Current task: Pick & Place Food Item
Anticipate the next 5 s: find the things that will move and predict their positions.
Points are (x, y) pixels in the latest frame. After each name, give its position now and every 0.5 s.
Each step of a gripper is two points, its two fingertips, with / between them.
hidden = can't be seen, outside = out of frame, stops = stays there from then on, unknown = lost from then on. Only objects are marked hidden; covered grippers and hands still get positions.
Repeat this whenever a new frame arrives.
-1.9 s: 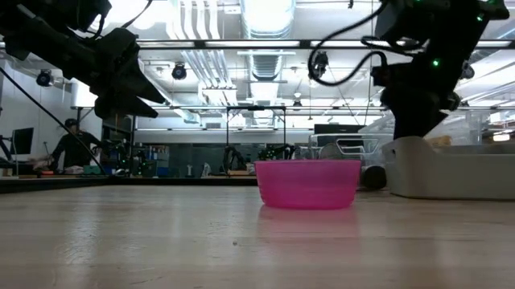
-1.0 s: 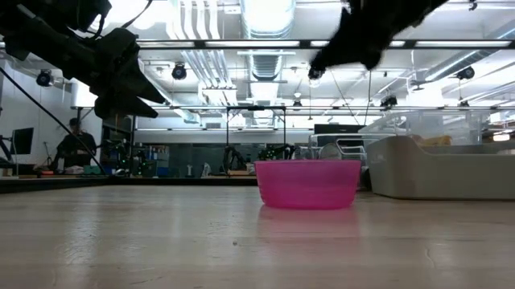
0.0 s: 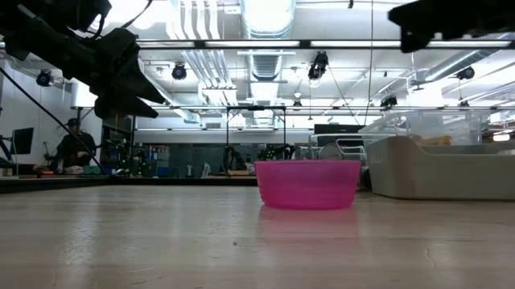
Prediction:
robot's left gripper: (157, 115)/(163, 101) (157, 115)/(163, 101) (157, 115)/(164, 101) (157, 115)/(164, 101) (157, 115)/(164, 101) (157, 115)/(163, 101) (157, 115)/(163, 102) (164, 89)/(154, 74) (142, 86)/(129, 70) (137, 84)/(123, 69) (137, 84)/(123, 69)
robot's right gripper: (386, 15)/(385, 15) (434, 5)/(433, 6) (445, 9)/(444, 10) (444, 22)/(442, 22) (440, 30)/(439, 31) (440, 30)/(439, 31) (440, 31)/(439, 31) stops

